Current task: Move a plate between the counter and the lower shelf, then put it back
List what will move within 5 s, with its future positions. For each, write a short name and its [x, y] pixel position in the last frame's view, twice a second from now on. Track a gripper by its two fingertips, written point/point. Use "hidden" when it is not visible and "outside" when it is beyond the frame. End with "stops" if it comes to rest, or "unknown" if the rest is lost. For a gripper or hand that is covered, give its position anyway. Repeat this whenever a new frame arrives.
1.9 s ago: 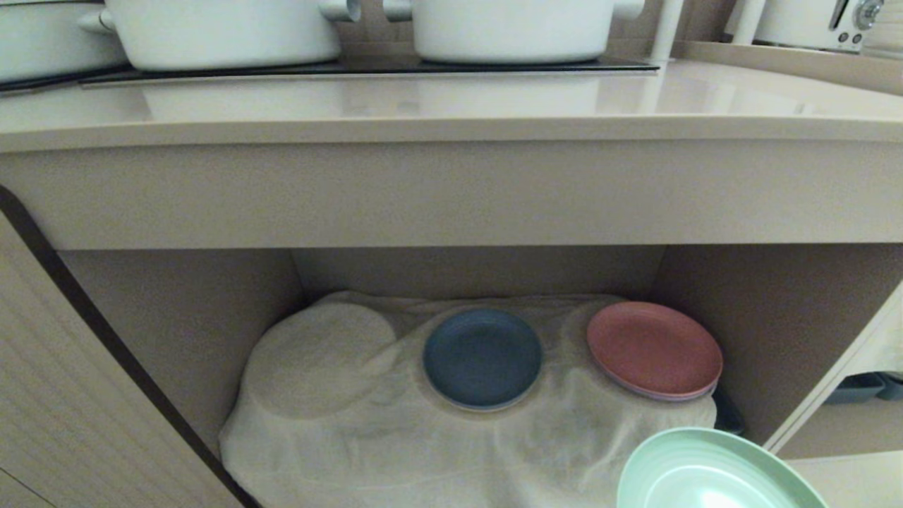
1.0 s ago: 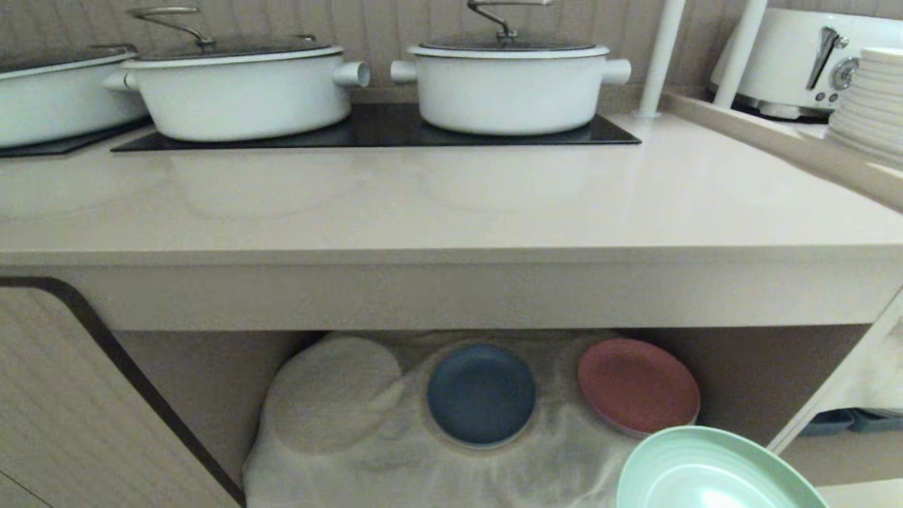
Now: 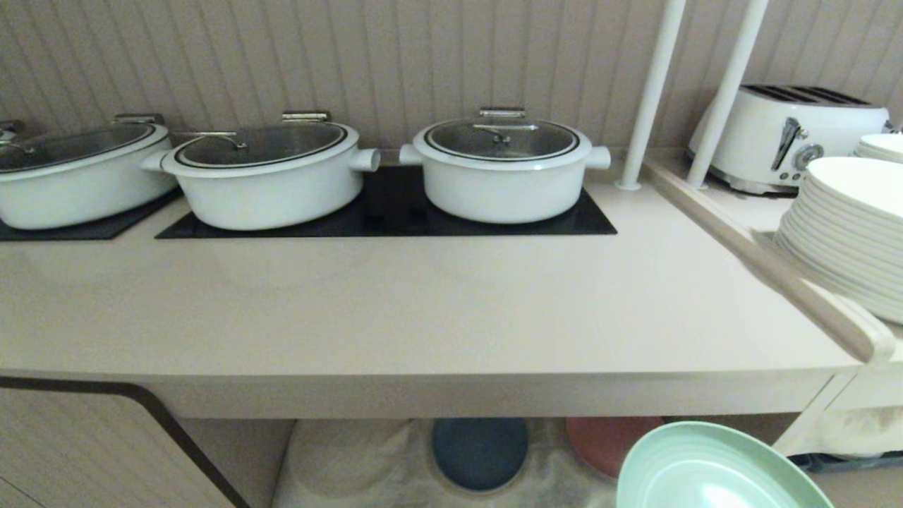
green plate: [729, 507] [729, 507] [729, 507] [729, 507] [729, 507] [727, 500] [717, 490] [706, 479] [677, 443] [641, 401] [563, 385]
robot's right gripper: outside outside outside outside outside outside outside [800, 499]/[804, 500] [767, 443]/[770, 444] [708, 382]/[711, 383] [627, 359]/[630, 360]

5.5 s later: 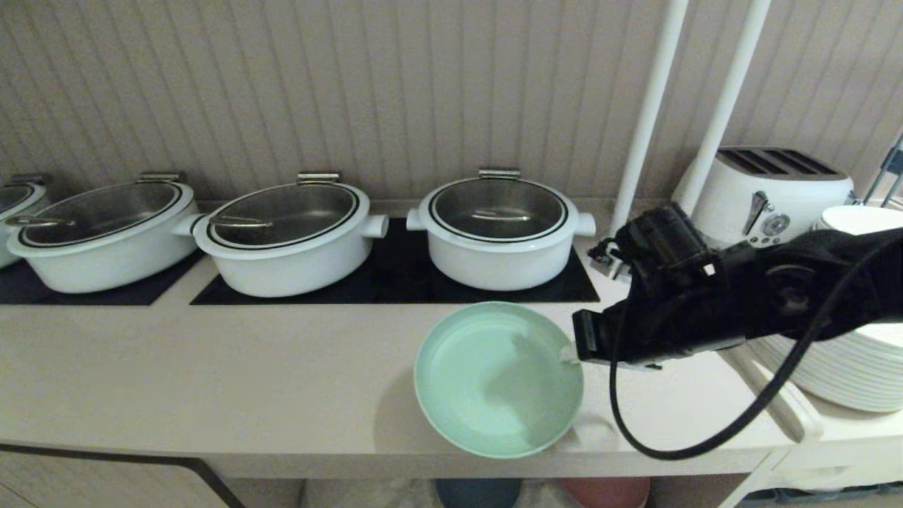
green plate: [498, 380] [482, 366] [492, 359] stops
robot's right gripper: [565, 358]/[569, 358] [545, 354]/[548, 355] [551, 349]/[554, 349] [553, 356]/[557, 357] [547, 358]/[550, 359] [546, 363]/[550, 364] [545, 362]/[552, 365] [528, 351]/[564, 363] [531, 342]/[579, 359] [558, 343]/[610, 359] [621, 352]/[625, 353]

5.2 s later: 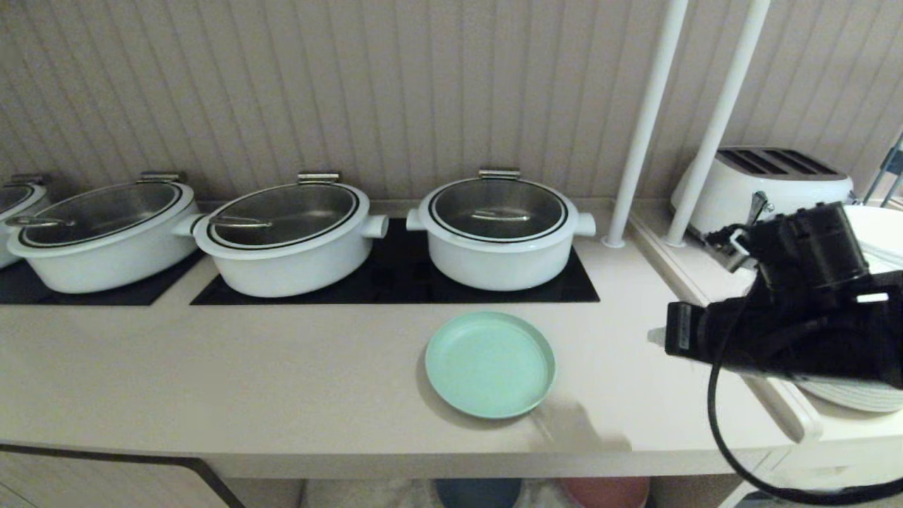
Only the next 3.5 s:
robot's right gripper: [654, 338]/[656, 339] [799, 321]/[802, 322] outside outside outside outside stops

